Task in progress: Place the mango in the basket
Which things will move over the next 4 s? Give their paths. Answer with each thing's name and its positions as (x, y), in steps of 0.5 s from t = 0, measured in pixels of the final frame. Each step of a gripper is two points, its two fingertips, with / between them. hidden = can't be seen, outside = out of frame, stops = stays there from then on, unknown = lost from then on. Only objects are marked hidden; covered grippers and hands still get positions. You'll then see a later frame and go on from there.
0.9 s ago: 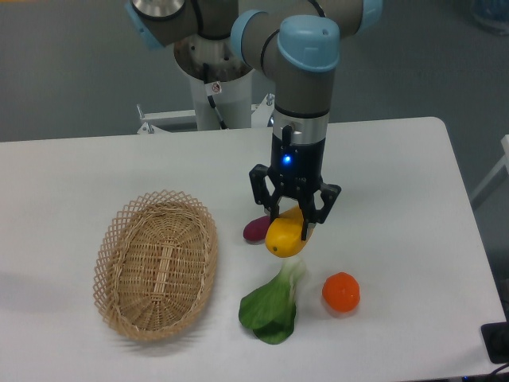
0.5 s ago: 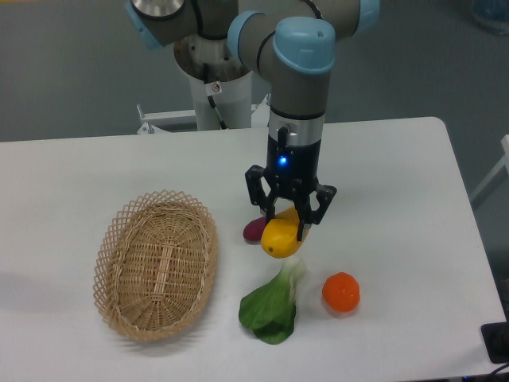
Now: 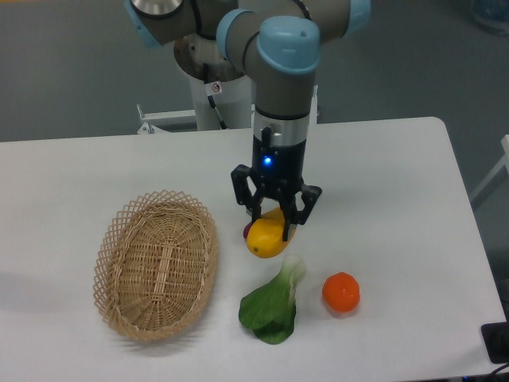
yellow mango: (270, 232) (233, 237) (192, 240) (173, 244) (168, 256) (169, 263) stops
gripper: (289, 236)/(261, 227) (246, 242)/(219, 233) (203, 245)/(178, 236) (185, 252)/(162, 241) (178, 265)/(156, 254) (180, 271)/(154, 257) (182, 270)/(146, 251) (209, 269)/(168, 252) (271, 237)/(231, 216)

